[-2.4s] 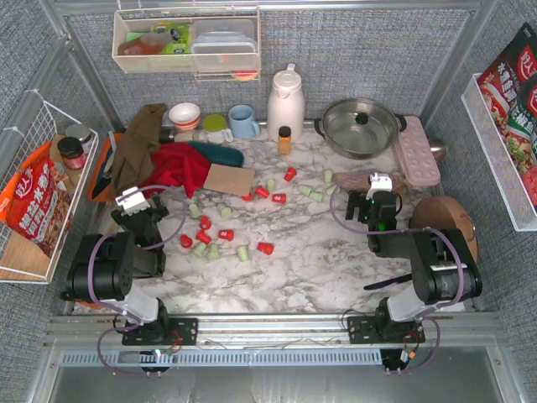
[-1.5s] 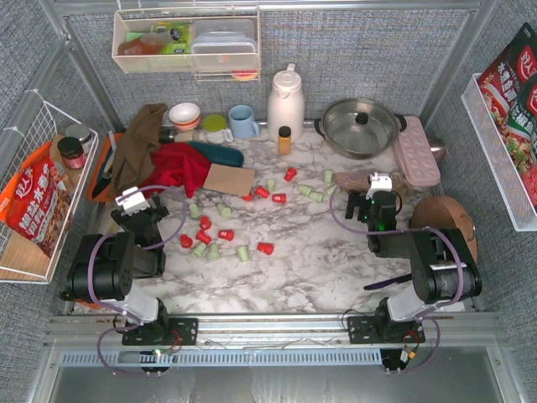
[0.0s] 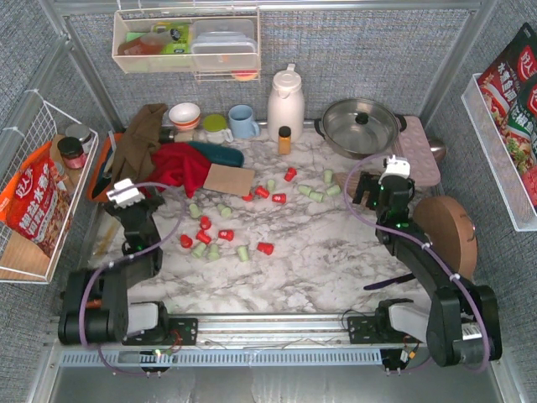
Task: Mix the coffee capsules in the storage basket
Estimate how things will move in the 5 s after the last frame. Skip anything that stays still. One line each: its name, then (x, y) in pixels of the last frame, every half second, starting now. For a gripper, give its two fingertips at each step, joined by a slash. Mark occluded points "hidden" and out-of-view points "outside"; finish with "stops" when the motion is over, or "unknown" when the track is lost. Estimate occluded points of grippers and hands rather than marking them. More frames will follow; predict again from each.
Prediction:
brown cardboard sheet: (229, 180) (229, 180) (229, 180) (229, 180) (229, 180) (229, 179) (228, 178) (235, 177) (253, 193) (271, 209) (272, 221)
robot's left gripper: (120, 197)/(147, 183) (100, 193)/(125, 170) (156, 193)/(183, 180) (218, 174)/(248, 173) (236, 185)/(257, 189) (233, 189)/(253, 195) (237, 188)/(245, 191) (239, 179)/(239, 179) (244, 198)/(244, 198) (257, 227)/(257, 227) (258, 237)/(258, 237)
robot's right gripper: (361, 186)/(390, 191) (357, 184)/(387, 189) (347, 190)/(376, 193) (345, 193)/(374, 197) (344, 192)/(372, 197) (342, 193)/(370, 198) (342, 193)/(370, 198) (342, 192)/(370, 197) (327, 195)/(353, 194) (278, 223)/(288, 198) (279, 229)/(283, 207)

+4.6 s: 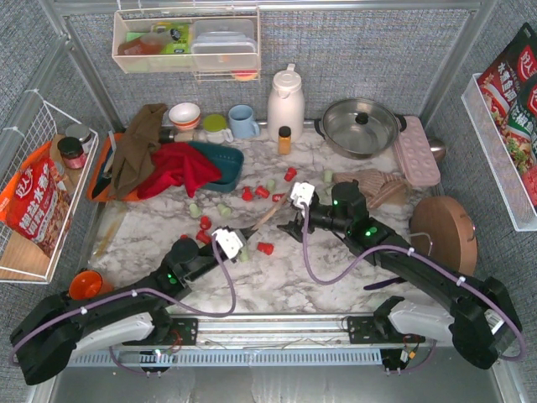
brown cardboard sheet: (273, 211) (272, 222) (272, 231) (297, 206) (368, 170) hidden hidden hidden (399, 198) stops
striped pinkish-brown cloth: (371, 186) (371, 186) (371, 186) (371, 186) (371, 187) (373, 188) (376, 190) stops
robot's left gripper: (257, 228)/(257, 228) (258, 238)/(258, 238) (259, 240)/(259, 240) (230, 211)/(255, 230) (195, 203)/(226, 201) (189, 206)/(220, 201) (183, 210)/(214, 204) (183, 207)/(214, 201) (177, 209)/(208, 203) (176, 208)/(206, 199) (170, 192)/(196, 185)
robot's right gripper: (277, 225)/(286, 200) (279, 229)/(283, 206) (278, 228)/(279, 217) (302, 197)/(302, 197) (375, 170)/(375, 170) (357, 166)/(357, 166) (388, 181)/(388, 181) (408, 186)/(414, 189) (390, 168)/(419, 183) (335, 183)/(366, 181) (319, 200)/(348, 193)

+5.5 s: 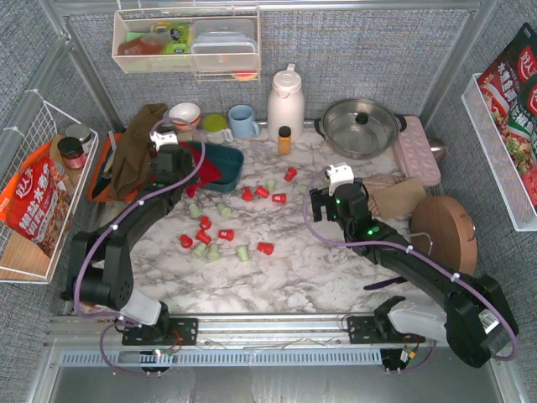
red cloth: (176, 168) (178, 168) (179, 168) (179, 169) (171, 166) (144, 163) (135, 160) (134, 164) stops
robot's left gripper: (170, 178)/(192, 171) (168, 170)/(187, 164) (174, 167)/(184, 163) (182, 165)/(197, 160) (182, 148)/(182, 148) (106, 110)/(106, 110) (100, 115)/(101, 115) (102, 124)/(128, 113) (180, 141)/(204, 140) (229, 173)/(244, 174) (232, 176)/(242, 177)
robot's right gripper: (316, 201)/(344, 194) (317, 213)/(345, 208) (309, 212)/(335, 207) (307, 213)/(334, 208) (307, 215)/(333, 209) (306, 214)/(332, 209) stops

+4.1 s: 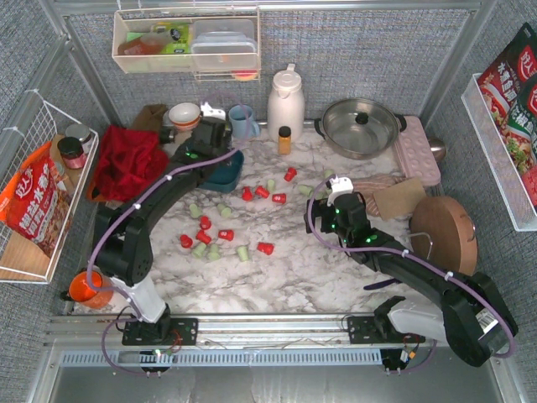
teal storage basket: (207, 165) (206, 167) (205, 168) (205, 169) (218, 164) stops
robot's left gripper: (202, 153)/(223, 153) (231, 176)/(245, 177) (232, 175)/(241, 176) (240, 172)/(242, 172) (256, 162)/(257, 162) (256, 171)/(258, 171) (244, 160)/(259, 159) (214, 202)/(231, 202) (203, 218)/(222, 216) stops
robot's right gripper: (305, 215)/(331, 209) (304, 216)/(330, 210) (302, 217)/(328, 211) (301, 216)/(327, 210) (301, 216)/(326, 210) (301, 216)/(327, 209) (296, 220)/(319, 212) (269, 239)/(283, 224) (264, 254)/(273, 236) (262, 254)/(269, 238) (265, 257)/(270, 245)

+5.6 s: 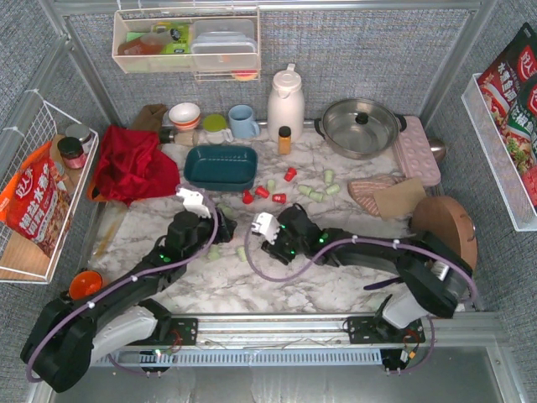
red coffee capsule: hidden (277, 236) (287, 226) (284, 218) hidden (232, 169) stops
robot's left gripper: (219, 221)/(237, 221) (263, 214)/(273, 216) (282, 220)/(289, 222) (280, 208)/(280, 208) (225, 157)/(230, 156) (198, 174)/(219, 167) (184, 215)/(201, 209) (184, 211)/(196, 207) (185, 209)/(195, 205) (187, 201)/(194, 197) (199, 152)/(207, 149)
robot's right gripper: (270, 254)/(274, 244) (276, 238)/(281, 228) (282, 230)/(289, 220) (279, 231)/(296, 211) (283, 229)/(302, 209) (282, 228)/(302, 209) (281, 230)/(300, 210) stops

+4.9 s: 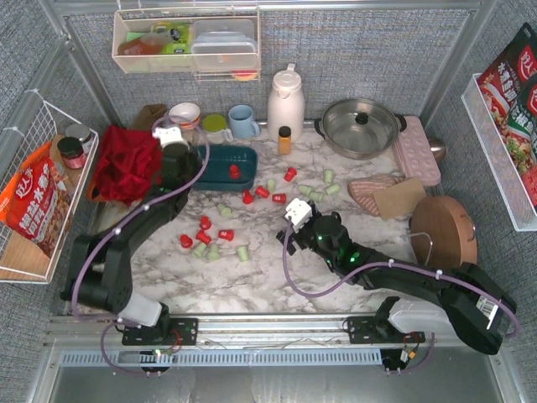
red coffee capsule: (205, 222) (205, 222) (205, 222) (205, 222) (205, 222) hidden hidden hidden hidden (190, 205) (190, 205)
robot's left gripper: (193, 160)/(200, 157) (217, 153)/(225, 151) (202, 165)/(217, 161) (204, 213)/(219, 211) (201, 215)/(216, 212) (196, 218)/(213, 214) (197, 226)/(207, 223) (194, 217)/(208, 214) (177, 207)/(198, 203) (181, 198)/(201, 197) (188, 204)/(201, 204)

